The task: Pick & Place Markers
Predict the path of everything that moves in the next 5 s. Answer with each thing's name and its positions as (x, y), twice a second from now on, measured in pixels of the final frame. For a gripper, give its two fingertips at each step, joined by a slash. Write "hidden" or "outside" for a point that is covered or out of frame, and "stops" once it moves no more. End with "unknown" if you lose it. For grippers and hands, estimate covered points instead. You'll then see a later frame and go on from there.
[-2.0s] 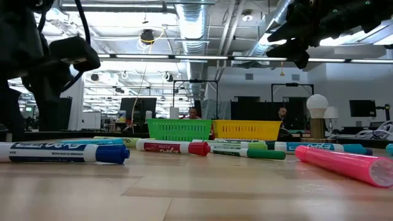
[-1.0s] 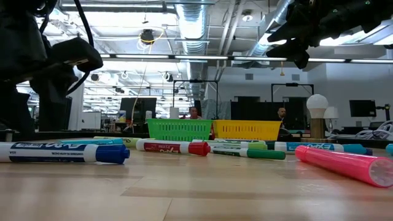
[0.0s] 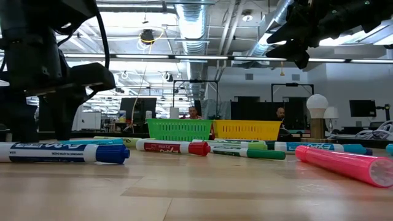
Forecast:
thin red marker: hidden hidden hidden hidden (34, 134) (73, 91) (112, 48) (141, 37) (164, 48) (190, 66) (189, 86)
robot's left gripper: (32, 162)/(58, 157) (42, 159)/(65, 155) (32, 161)/(42, 160) (38, 157)/(46, 156) (48, 139)/(55, 137) (88, 84)/(92, 80) (132, 34)/(134, 29) (143, 33)/(144, 28) (174, 48)/(175, 44) (199, 64)/(200, 62) (192, 101)/(193, 100)

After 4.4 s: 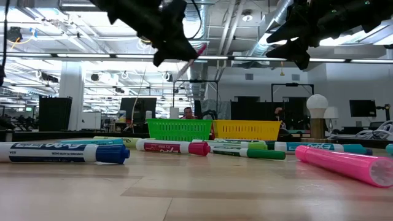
thin red marker: (190, 62) (189, 82) (188, 103) (187, 119) hidden hidden hidden hidden hidden hidden hidden
robot's left gripper: (196, 60)/(197, 58) (193, 96)/(194, 95) (189, 111)/(190, 110) (186, 124)/(187, 123) (184, 129)/(186, 128) (190, 89)/(193, 85) (182, 17)/(183, 6) (145, 16)/(145, 3) (109, 54)/(107, 43) (96, 64)/(91, 52) (96, 65)/(91, 54)
robot's right gripper: (266, 43)/(266, 56) (266, 43)/(266, 56) (266, 43)/(266, 56) (266, 43)/(266, 56) (266, 43)/(266, 56) (266, 43)/(266, 56) (267, 43)/(266, 55) (268, 40)/(267, 54) (272, 30)/(269, 45) (271, 16)/(269, 31) (299, 80)/(301, 88)

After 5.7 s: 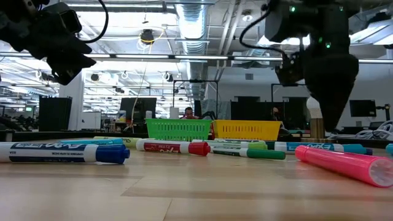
thin dark blue marker: (341, 150) (341, 150) (341, 150) (326, 124) (289, 81) (218, 22) (198, 21) (179, 20) (171, 20) stops
robot's left gripper: (96, 64)/(91, 53) (97, 63)/(92, 52) (97, 63)/(92, 52) (97, 63)/(92, 51) (102, 50)/(98, 37) (124, 25)/(120, 10) (155, 24)/(153, 4) (167, 21)/(165, 0) (179, 22)/(179, 1) (179, 20)/(179, 8) (179, 14)/(179, 12)
robot's right gripper: (330, 131)/(330, 131) (327, 151)/(328, 147) (322, 155)/(324, 154) (318, 143)/(320, 142) (268, 75)/(270, 77) (213, 21)/(213, 24) (183, 21)/(184, 24) (171, 16)/(171, 19) stops

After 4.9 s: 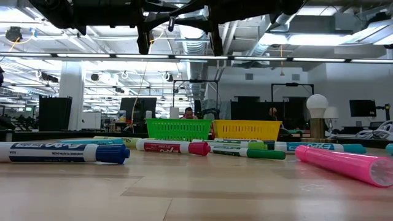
thin dark blue marker: (172, 21) (173, 24) (173, 28) (172, 42) (174, 58) (181, 88) (186, 111) (186, 119) (186, 122) hidden hidden
robot's left gripper: (179, 14)/(179, 12) (179, 16)/(179, 13) (178, 22)/(178, 20) (177, 34)/(177, 32) (185, 47)/(185, 45) (196, 92)/(196, 91) (191, 106)/(191, 105) (190, 121)/(191, 121) (191, 125)/(192, 124) (194, 102)/(196, 101) (168, 46)/(169, 37)
robot's right gripper: (171, 16)/(171, 19) (170, 13)/(171, 18) (176, 16)/(178, 32) (206, 71)/(210, 84) (221, 57)/(224, 70) (252, 41)/(254, 52) (259, 42)/(261, 53) stops

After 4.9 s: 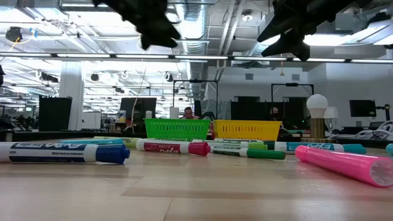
thin dark green marker: (247, 153) (247, 153) (247, 153) (247, 153) (247, 153) (247, 153) (246, 150) (241, 141) (221, 98) (189, 31) (179, 15)
robot's left gripper: (179, 48)/(181, 40) (129, 53)/(128, 41) (119, 56)/(117, 44) (119, 54)/(117, 43) (120, 54)/(117, 43) (121, 53)/(118, 41) (122, 52)/(119, 40) (122, 52)/(119, 40) (123, 50)/(120, 38) (143, 13)/outside (166, 10)/outside
robot's right gripper: (258, 43)/(262, 55) (250, 23)/(252, 37) (257, 10)/(255, 27) (241, 40)/(242, 55) (250, 100)/(255, 108) (252, 135)/(258, 138) (259, 167)/(266, 165) (261, 158)/(262, 157) (240, 92)/(242, 94) (193, 22)/(194, 25) (179, 17)/(180, 20)

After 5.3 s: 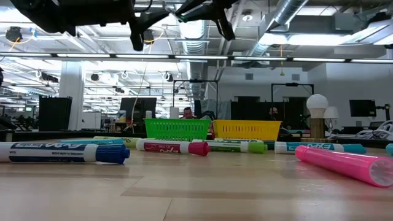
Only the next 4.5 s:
thin dark green marker: (176, 14) (175, 12) (175, 11) (175, 11) (177, 14) (176, 24) (171, 52) (182, 72) (181, 101) (178, 115)
robot's left gripper: (172, 11)/outside (172, 13)/outside (177, 10)/outside (182, 9)/outside (182, 6)/(182, 3) (182, 15)/(182, 13) (186, 45)/(186, 43) (196, 68)/(197, 67) (195, 100)/(195, 99) (192, 115)/(192, 115)
robot's right gripper: (178, 17)/(179, 20) (176, 14)/(178, 17) (176, 14)/(178, 17) (176, 14)/(178, 17) (176, 14)/(178, 18) (191, 30)/(199, 46) (228, 52)/(235, 60) (245, 24)/(249, 39) (264, 21)/(265, 39) (267, 21)/(268, 39)

